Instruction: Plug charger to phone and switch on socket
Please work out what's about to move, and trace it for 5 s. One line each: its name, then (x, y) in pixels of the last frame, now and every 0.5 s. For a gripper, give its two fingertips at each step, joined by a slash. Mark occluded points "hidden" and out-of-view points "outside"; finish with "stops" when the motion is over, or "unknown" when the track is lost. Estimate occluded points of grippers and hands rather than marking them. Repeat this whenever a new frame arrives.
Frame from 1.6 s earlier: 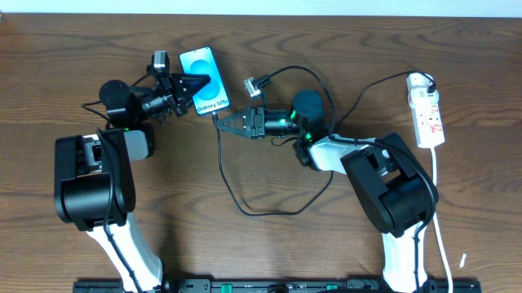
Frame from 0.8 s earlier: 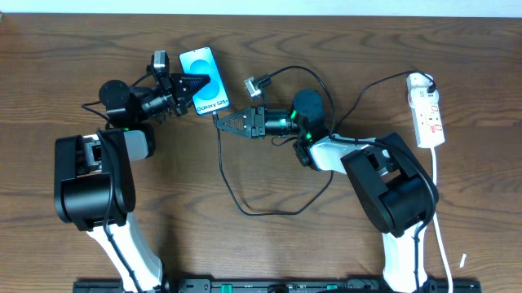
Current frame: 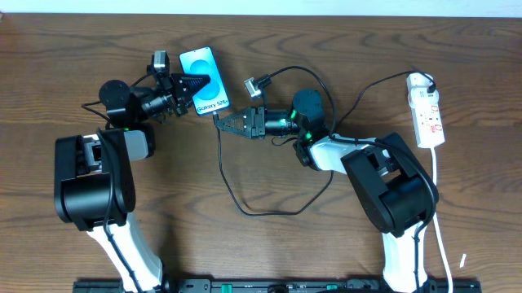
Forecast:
robot's right gripper: (218, 124)/(218, 124) (218, 124)/(218, 124) (218, 125)/(218, 125) (218, 125)/(218, 125) (218, 123)/(218, 123) (218, 121)/(218, 121) (219, 119)/(219, 119) (219, 115)/(219, 115) (223, 114)/(225, 113) (224, 122)/(227, 123) (218, 126)/(219, 127)

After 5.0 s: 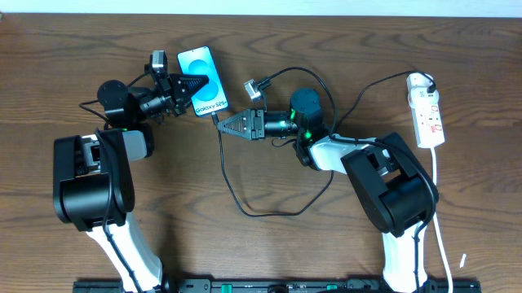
blue-screen Galaxy phone: (203, 81) (206, 81) (206, 83) (208, 85) (210, 86) (213, 90) (223, 93) (248, 97) (261, 104) (267, 113) (267, 117)
black charger cable plug: (215, 119) (217, 119) (216, 120) (217, 122) (219, 125) (219, 129) (228, 132) (250, 135) (262, 140) (268, 147) (268, 150)
robot's left gripper: (207, 79)/(207, 79) (210, 80)/(210, 79) (211, 81)/(211, 81) (214, 83)/(214, 83) (215, 85)/(215, 85) (220, 90)/(220, 90) (219, 90)/(219, 90) (242, 101)/(242, 100) (261, 97)/(261, 96) (274, 114)/(274, 114) (264, 118)/(276, 107)
robot's right gripper: (218, 126)/(219, 127) (216, 128)/(216, 128) (216, 128)/(216, 128) (216, 130)/(216, 130) (217, 130)/(217, 130) (221, 126)/(223, 126) (240, 127)/(241, 125) (286, 93)/(290, 102) (305, 95)/(322, 109) (324, 95)/(355, 99) (328, 107)/(362, 110)

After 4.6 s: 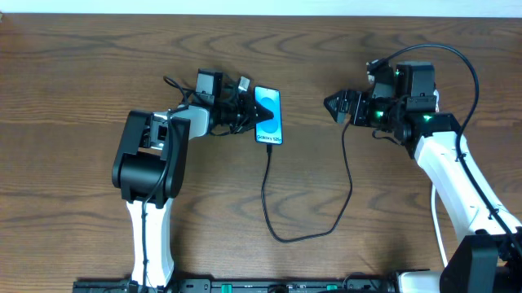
robot's left gripper: (271, 116)/(273, 115) (262, 119)/(275, 107) (233, 122)/(247, 107) (204, 113)/(228, 104) (200, 107)/(229, 100) stops
robot's right gripper: (326, 100)/(359, 104) (329, 109)/(363, 111) (349, 110)/(386, 115) (453, 104)/(453, 104) (450, 109)/(450, 109) (448, 96)/(448, 96) (444, 98)/(444, 98) (441, 99)/(441, 99) (440, 99)/(440, 99) (437, 102)/(437, 102) (394, 108)/(394, 108)

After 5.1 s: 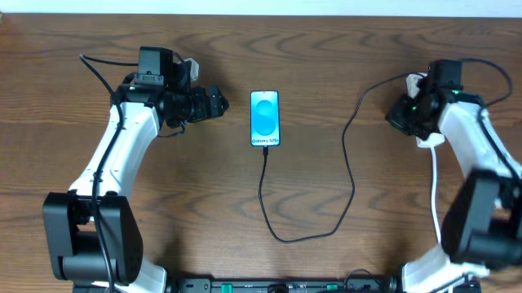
robot's left gripper: (198, 109)/(228, 102) (196, 118)/(228, 112) (182, 107)/(220, 110) (176, 111)/(216, 117) (176, 111)/(216, 117) (148, 119)/(194, 121) (105, 171)/(158, 168) (131, 161)/(175, 160) (138, 164)/(178, 163) stops
robot's right gripper: (397, 118)/(397, 118) (428, 138)/(428, 138) (394, 176)/(400, 176) (370, 198)/(418, 197) stops

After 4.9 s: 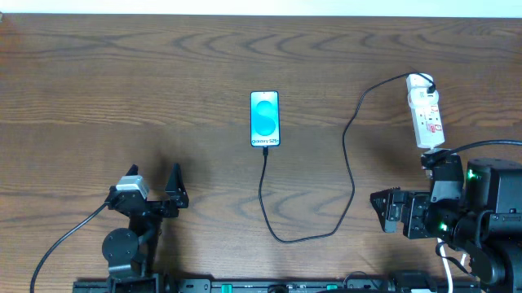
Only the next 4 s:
robot's right gripper: (370, 198)/(418, 197) (378, 199)/(428, 196) (389, 177)/(443, 176) (385, 171)/(437, 168) (376, 164)/(422, 160) (367, 167)/(409, 163) stops

